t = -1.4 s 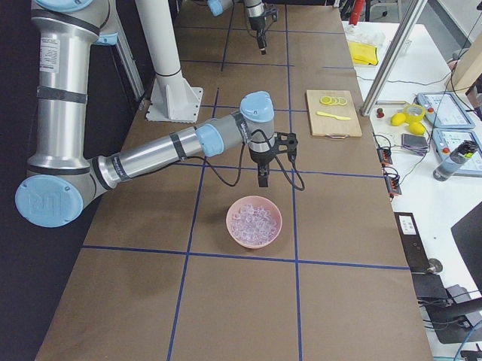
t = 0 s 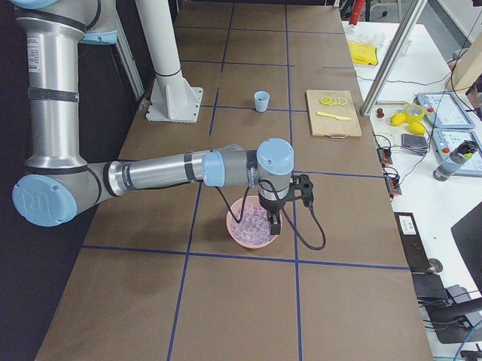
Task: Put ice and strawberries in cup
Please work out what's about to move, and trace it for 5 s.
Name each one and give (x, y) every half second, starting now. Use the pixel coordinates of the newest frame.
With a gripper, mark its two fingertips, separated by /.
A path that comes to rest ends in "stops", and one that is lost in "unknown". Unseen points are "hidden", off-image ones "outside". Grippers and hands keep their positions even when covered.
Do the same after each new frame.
left gripper: (275, 235)/(275, 231) (272, 238)/(272, 234) (268, 242)/(268, 238) (266, 245)/(266, 241) (264, 247)/(264, 244) (262, 250)/(262, 246) stops

